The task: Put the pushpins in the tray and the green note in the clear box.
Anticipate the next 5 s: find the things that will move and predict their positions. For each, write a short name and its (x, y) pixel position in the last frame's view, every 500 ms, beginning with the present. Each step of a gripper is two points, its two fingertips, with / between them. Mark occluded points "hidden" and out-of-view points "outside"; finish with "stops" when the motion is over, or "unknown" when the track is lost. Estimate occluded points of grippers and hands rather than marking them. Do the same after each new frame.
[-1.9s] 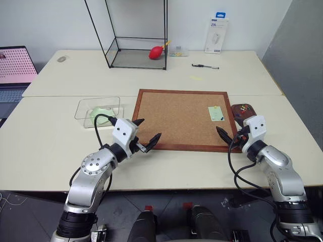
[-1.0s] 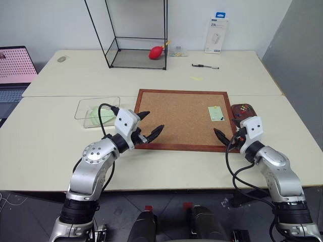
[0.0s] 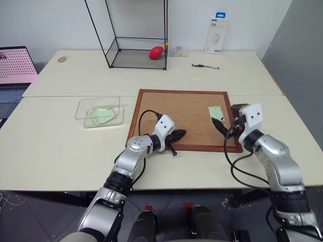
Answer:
yellow pushpin: (216, 107) (216, 107) hidden hidden hidden hidden hidden (243, 108) hidden hidden hidden
left gripper: (186, 131)/(186, 132) (186, 133)/(187, 134) (185, 134)/(186, 136) (185, 135)/(185, 136) (185, 135)/(186, 137) stops
right gripper: (211, 117)/(231, 108) (209, 111)/(225, 105) (210, 108)/(219, 104) (213, 107)/(216, 106) (213, 105)/(216, 104) (213, 99)/(216, 98) (239, 108)/(241, 107) (242, 109)/(245, 107) (232, 112)/(239, 110) (221, 116)/(233, 112) (215, 118)/(228, 115)

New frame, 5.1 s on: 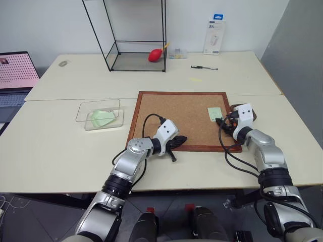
black pushpin: (221, 118) hidden hidden hidden hidden hidden hidden hidden hidden (245, 110) hidden
right gripper: (216, 118)/(227, 115) (220, 118)/(222, 117) (217, 114)/(219, 113) (223, 111)/(225, 111) (245, 110)/(247, 109) (242, 110)/(244, 109) (241, 110)/(250, 105) (232, 111)/(243, 105) (219, 116)/(228, 113) (212, 119)/(217, 116) (212, 112)/(214, 111)

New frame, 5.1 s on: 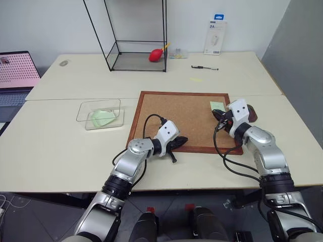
green note: (218, 107) (208, 113) (204, 113) (199, 113) (196, 112) (193, 111) (191, 111) (189, 112) (190, 117) (189, 116) (177, 112)
left gripper: (188, 138)/(188, 139) (182, 130)/(184, 133) (182, 120)/(192, 123) (191, 112)/(202, 112) (196, 109)/(201, 108) (195, 108)/(197, 108) (193, 108)/(194, 107) (191, 109)/(192, 108) (193, 113)/(194, 112) (192, 112)/(192, 111) (181, 109)/(181, 108)
right gripper: (212, 111)/(213, 109) (203, 118)/(204, 116) (199, 119)/(200, 117) (195, 120)/(196, 118) (191, 120)/(192, 118) (190, 119)/(191, 117) (192, 114)/(193, 112) (209, 104)/(211, 102) (244, 112)/(247, 111) (244, 110)/(251, 106) (234, 110)/(244, 102)

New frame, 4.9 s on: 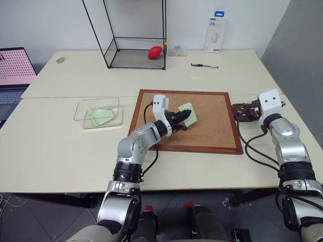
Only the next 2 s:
green note: (187, 114) (137, 103) (104, 103) (104, 114) (107, 116)
left gripper: (191, 111)/(191, 110) (140, 98)/(141, 99) (108, 101)/(109, 102) (93, 102)/(107, 104) (117, 84)/(133, 91)
right gripper: (244, 108)/(254, 103) (195, 118)/(206, 100) (179, 122)/(188, 101) (178, 123)/(186, 102) (186, 117)/(199, 100)

